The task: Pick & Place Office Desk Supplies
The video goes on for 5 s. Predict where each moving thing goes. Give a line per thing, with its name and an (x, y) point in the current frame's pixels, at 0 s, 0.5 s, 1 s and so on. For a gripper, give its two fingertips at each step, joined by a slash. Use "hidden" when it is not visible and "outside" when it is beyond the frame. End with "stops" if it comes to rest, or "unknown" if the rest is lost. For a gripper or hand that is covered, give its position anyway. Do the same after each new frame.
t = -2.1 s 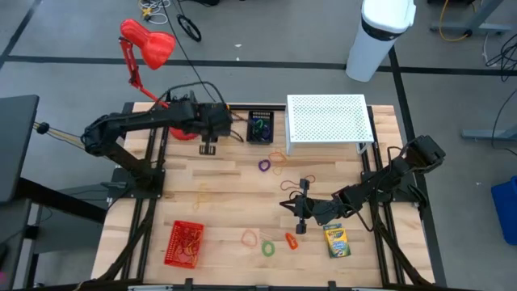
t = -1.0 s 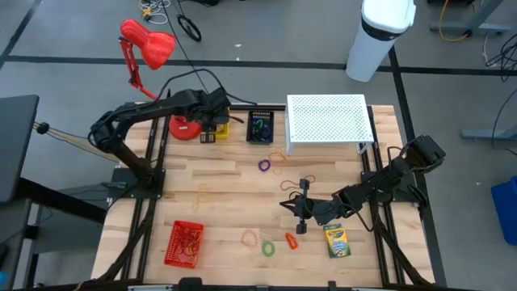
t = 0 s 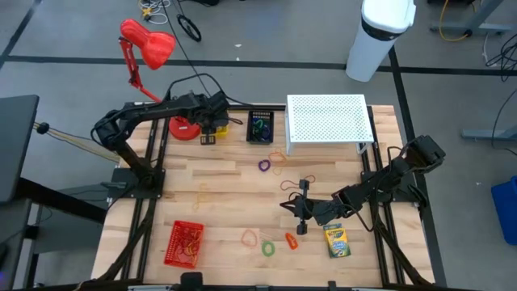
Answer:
robot's left gripper: (213, 123)/(213, 128) (213, 123)/(213, 128) (211, 116)/(211, 129) (211, 123)/(212, 134) (223, 148)/(224, 151) (231, 166)/(231, 167) (226, 167)/(226, 167) stops
robot's right gripper: (280, 205)/(280, 204) (280, 205)/(280, 204) (280, 205)/(280, 204) (280, 207)/(280, 206) (280, 210)/(280, 209) (280, 206)/(280, 205) (289, 192)/(292, 185) (265, 174)/(271, 164) (259, 169)/(265, 159) (260, 169)/(263, 163) (257, 162)/(258, 161)

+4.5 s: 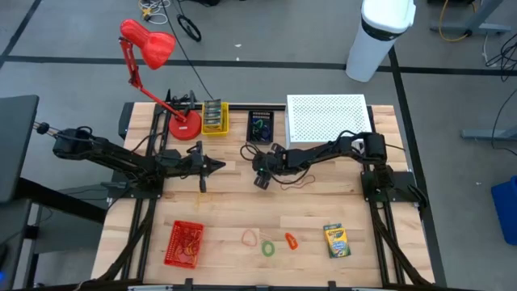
robot's left gripper: (226, 164)/(226, 165) (226, 164)/(226, 164) (226, 164)/(226, 165) (226, 167)/(226, 168) (226, 170)/(226, 171) (228, 171)/(228, 171) (232, 174)/(232, 175) stops
robot's right gripper: (260, 169)/(264, 163) (258, 163)/(258, 162) (255, 134)/(256, 133) (255, 134)/(259, 128) (270, 165)/(270, 164) (276, 176)/(278, 173) (268, 166)/(270, 160) (268, 160)/(271, 152) (271, 161)/(273, 153) (271, 163)/(273, 155) (270, 161)/(270, 160)

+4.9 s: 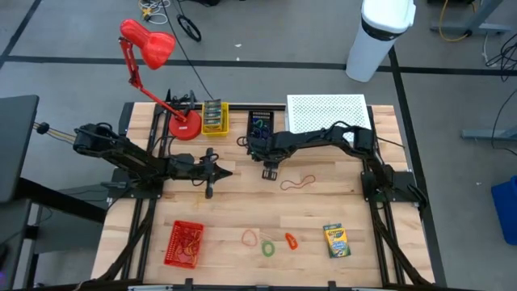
robot's left gripper: (233, 174)/(233, 174) (233, 176)/(233, 179) (234, 174)/(234, 179) (234, 174)/(234, 179) (234, 174)/(234, 179) (234, 177)/(234, 182) (234, 176)/(234, 181) (234, 174)/(234, 180) (235, 179)/(234, 190) (241, 193)/(240, 194) (237, 196)/(237, 196)
robot's right gripper: (271, 162)/(271, 159) (262, 170)/(262, 169) (267, 164)/(269, 159) (266, 161)/(269, 156) (267, 159)/(270, 155) (266, 161)/(267, 158) (260, 164)/(260, 163) (248, 184)/(248, 184) (241, 190)/(241, 190) (239, 193)/(239, 193) (249, 203)/(249, 195)

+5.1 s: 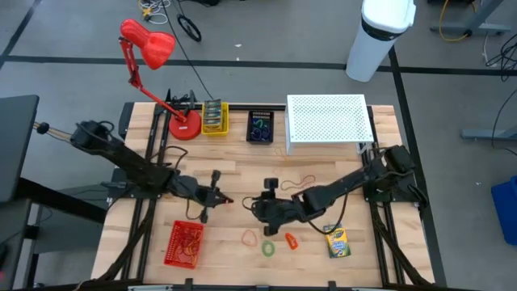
orange rubber band: (227, 204) hidden hidden hidden (184, 239) (184, 239) (184, 239) (184, 239) (184, 239) (184, 239) hidden
yellow rubber band: (200, 196) (200, 196) (200, 196) (200, 196) hidden hidden hidden hidden hidden (193, 232) (187, 246)
robot's left gripper: (234, 201)/(234, 201) (200, 226)/(200, 226) (184, 239)/(184, 242) (192, 224)/(191, 233) (208, 209)/(208, 209) (203, 190)/(204, 195) (203, 192)/(203, 200) (206, 197)/(206, 197) (215, 200)/(215, 200) (200, 231)/(200, 232) (188, 238)/(188, 238)
robot's right gripper: (252, 206)/(253, 198) (260, 213)/(260, 212) (261, 211)/(261, 210) (265, 206)/(265, 206) (271, 205)/(271, 205) stops

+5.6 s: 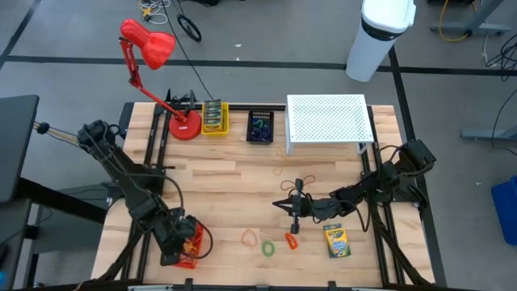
robot's left gripper: (184, 243)/(183, 251) (205, 233)/(205, 234) (240, 196)/(240, 196) (245, 189)/(244, 190) stops
robot's right gripper: (273, 204)/(273, 203) (273, 204)/(273, 203) (273, 205)/(273, 205) (285, 195)/(285, 194) (291, 209)/(294, 201) (290, 239)/(291, 230) (288, 238)/(288, 238) (290, 236)/(290, 232) (291, 245)/(291, 234) (285, 228)/(284, 227) (263, 145)/(263, 144)

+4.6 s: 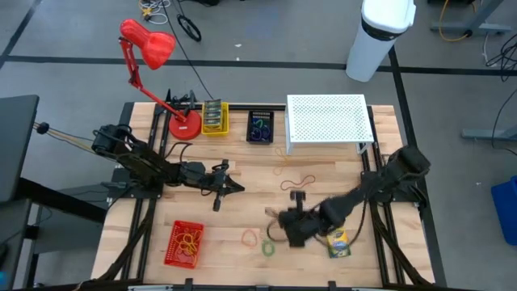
long red rubber band: (298, 183) (298, 183) (298, 183) (298, 183) (298, 183) (298, 183) (298, 183) (296, 183) (282, 186) (273, 195) (271, 196)
robot's left gripper: (245, 189)/(245, 190) (245, 187)/(245, 189) (244, 189)/(244, 190) (246, 190)/(246, 191) (246, 192)/(246, 192) (246, 189)/(246, 189) (246, 189)/(246, 189) (246, 189)/(246, 189) (247, 187)/(247, 191) (263, 186)/(263, 198) (267, 193)/(267, 202)
robot's right gripper: (282, 216)/(282, 215) (261, 132)/(261, 132) (260, 124)/(261, 123) (260, 125)/(263, 121) (273, 159)/(273, 158) (291, 183)/(291, 183) (299, 187)/(301, 178) (297, 186)/(298, 183) (284, 190)/(284, 189) (272, 193)/(272, 193) (272, 196)/(272, 196)

